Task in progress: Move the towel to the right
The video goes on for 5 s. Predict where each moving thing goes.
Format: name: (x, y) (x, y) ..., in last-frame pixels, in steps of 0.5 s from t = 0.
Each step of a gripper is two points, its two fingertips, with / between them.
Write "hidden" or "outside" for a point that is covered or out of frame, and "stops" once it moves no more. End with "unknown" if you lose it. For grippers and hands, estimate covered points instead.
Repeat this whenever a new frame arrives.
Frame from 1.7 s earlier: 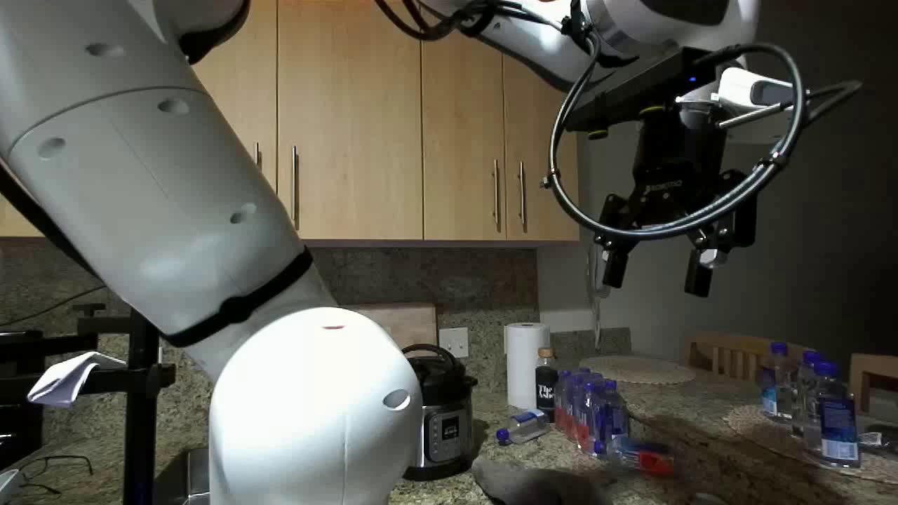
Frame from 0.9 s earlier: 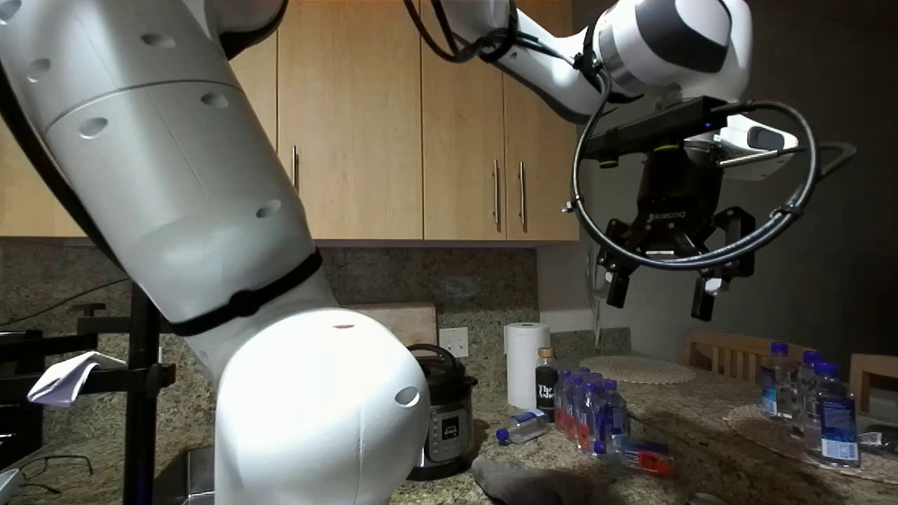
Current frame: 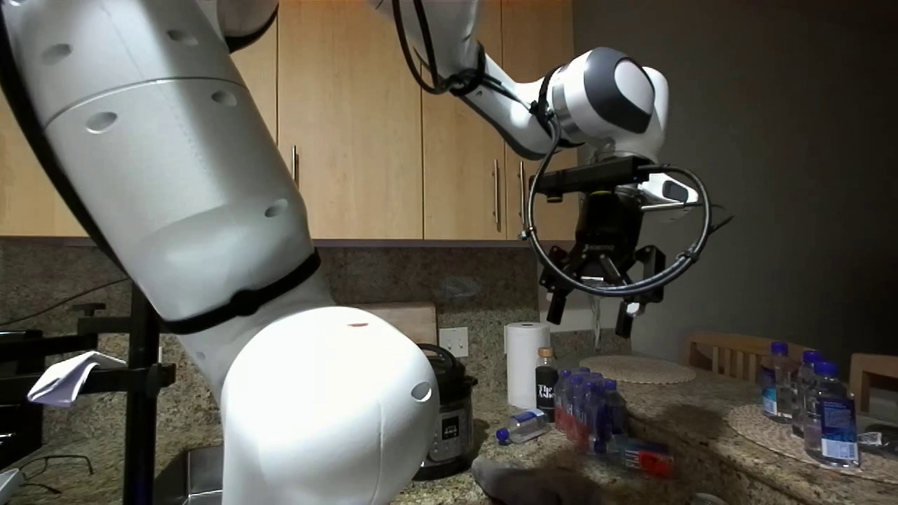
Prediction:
gripper: (620, 336)/(557, 325) (581, 348)/(530, 333) (559, 358)/(516, 344) (558, 369)/(518, 355) (543, 378)/(503, 363) (520, 386)/(479, 374) (528, 382)/(488, 373) (525, 383)/(486, 375) (526, 383)/(488, 379) (511, 388)/(477, 382) (525, 403)/(493, 399)

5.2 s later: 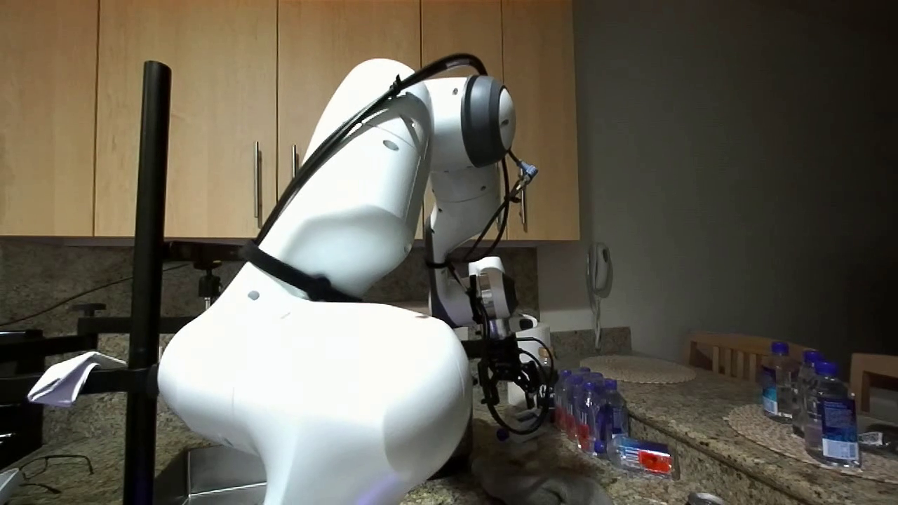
gray towel: (540, 485) (540, 485) (540, 485) (540, 485) (540, 485) (540, 485) (540, 485) (540, 485) (542, 483) (548, 475) (562, 462)
gripper: (530, 407)/(498, 403) (534, 415)/(502, 411) (548, 437)/(518, 433) (550, 459)/(523, 453) (549, 470)/(525, 459) (562, 480)/(540, 468) (568, 483)/(551, 473) (564, 481)/(557, 477) (564, 472)/(562, 471) (568, 444)/(565, 443) (579, 416)/(577, 415)

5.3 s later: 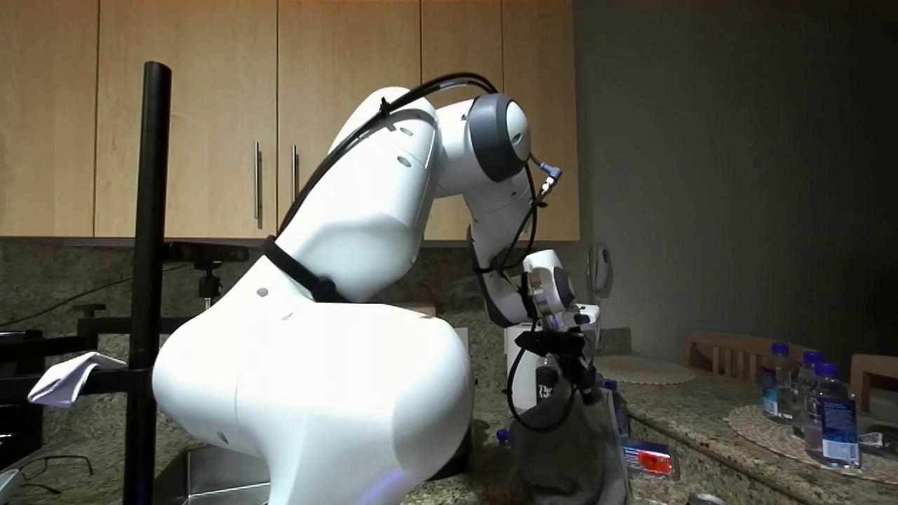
gray towel: (570, 454) (595, 443) (603, 429) (605, 407) (610, 387) (636, 379) (662, 389) (683, 404) (706, 424) (713, 433) (732, 439)
gripper: (589, 401)/(586, 400) (602, 375)/(600, 374) (607, 353)/(605, 353) (596, 323)/(594, 323) (606, 279)/(605, 280) (625, 266)/(624, 267) (661, 276)/(660, 276) (682, 290)/(681, 290) (694, 314)/(694, 314) (706, 325)/(705, 325) (731, 340)/(730, 339)

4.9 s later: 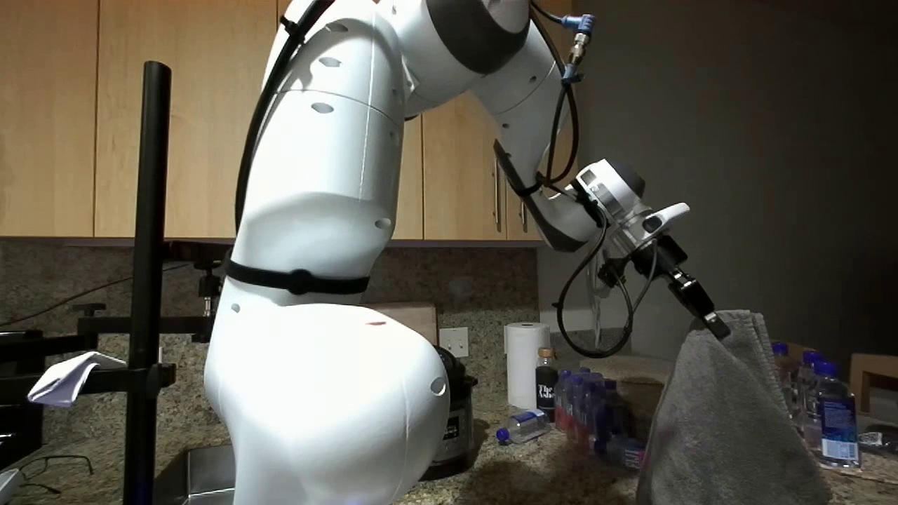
gray towel: (730, 436) (740, 447) (759, 451) (775, 459) (785, 472) (783, 481) (773, 488) (764, 495) (743, 500) (728, 502) (725, 502)
gripper: (725, 333)/(724, 333) (746, 359)/(745, 359) (772, 372)/(771, 371) (793, 390)/(792, 389) (812, 419)/(811, 418) (817, 450)/(815, 448) (816, 478)/(815, 477) (817, 487)/(816, 485) (810, 486)/(808, 475) (750, 444)/(735, 428) (697, 408)/(672, 395)

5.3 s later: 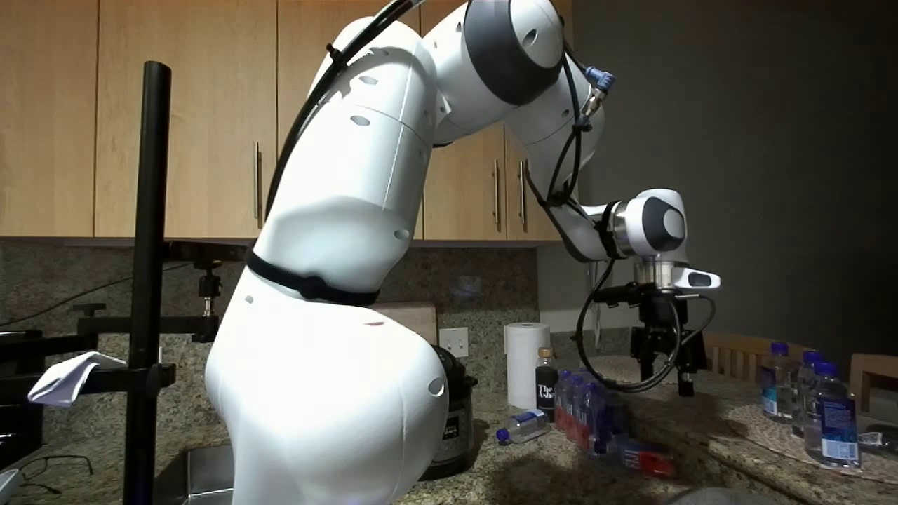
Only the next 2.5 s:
gripper: (685, 395)/(650, 385) (696, 371)/(643, 364) (730, 362)/(667, 354) (733, 350)/(669, 342) (724, 350)/(659, 342) (724, 351)/(660, 343)

